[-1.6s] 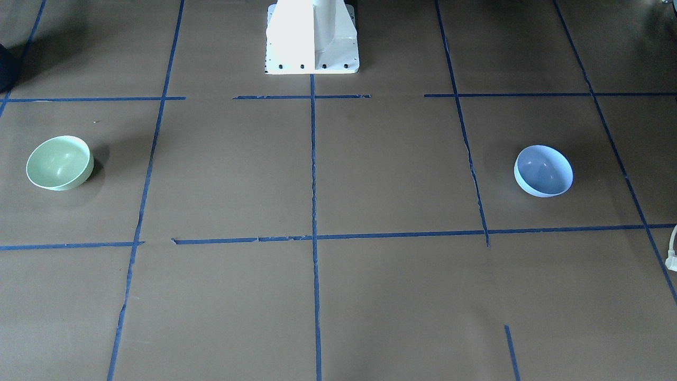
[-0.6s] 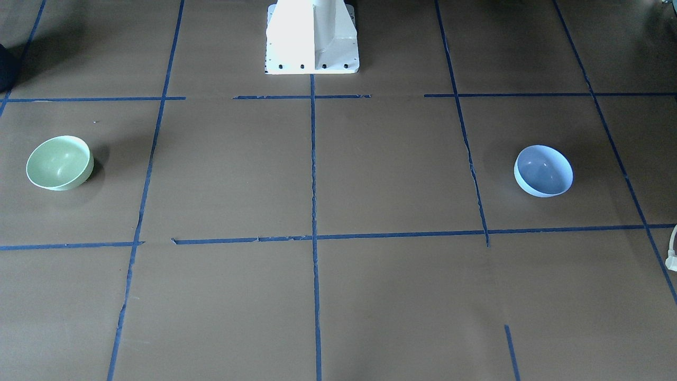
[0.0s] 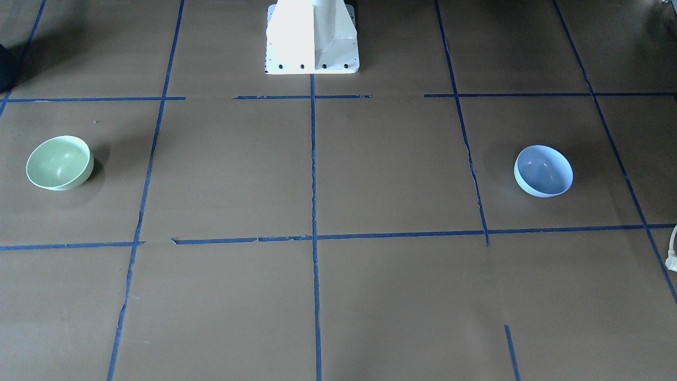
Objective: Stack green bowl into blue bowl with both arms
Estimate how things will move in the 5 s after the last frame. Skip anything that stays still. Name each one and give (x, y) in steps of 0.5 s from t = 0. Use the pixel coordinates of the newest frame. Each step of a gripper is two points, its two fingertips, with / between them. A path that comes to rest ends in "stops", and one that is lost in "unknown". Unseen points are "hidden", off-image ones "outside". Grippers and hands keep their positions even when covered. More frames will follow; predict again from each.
blue bowl: (544, 171) (544, 171) (544, 171) (544, 171) (544, 171) (537, 171) (530, 170) (424, 162) (332, 155) (310, 156) (311, 158)
robot's left gripper: outside/(676, 100) outside/(675, 101) (671, 120)/(636, 118) (628, 147)/(595, 146) (592, 164)/(562, 163) (571, 172)/(548, 170) (548, 172)/(547, 172) (449, 162)/(447, 162) (350, 155)/(348, 155) (337, 156)/(336, 156) (337, 159)/(335, 159)

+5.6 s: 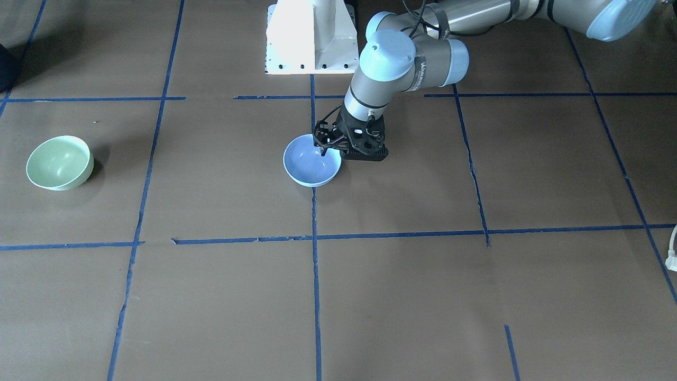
green bowl: (60, 163) (60, 163) (62, 162) (68, 160) (90, 156) (174, 155) (261, 149) (308, 140) (313, 145) (317, 150) (316, 153)
robot's left gripper: (353, 155)/(324, 153) (403, 148)/(366, 146) (414, 145)/(377, 144) (418, 142)/(381, 139) (436, 133)/(401, 131) (469, 121)/(435, 120) (513, 113)/(478, 112) stops
robot's right gripper: outside (9, 161)/outside (44, 167)/(11, 174) (48, 170)/(30, 174) (65, 166)/(63, 167) (152, 168)/(151, 169) (255, 155)/(253, 156) (288, 144)/(286, 144) (292, 145)/(291, 145) (296, 152)/(295, 152) (294, 155)/(292, 155)

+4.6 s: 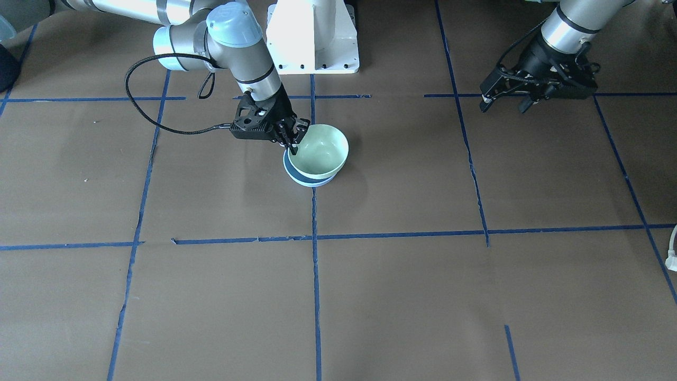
robot's left gripper: (517, 111)/(481, 110) (516, 110)/(481, 108) (516, 108)/(481, 107) (525, 108)/(489, 107) (584, 110)/(545, 103) (672, 121)/(632, 110) outside/(673, 111) outside/(674, 110) outside/(676, 111) outside/(676, 117) outside
robot's right gripper: (296, 153)/(295, 153) (293, 155)/(291, 155) (297, 156)/(285, 155) (270, 154)/(235, 152) (152, 151)/(113, 155) (3, 149)/outside outside outside outside outside outside

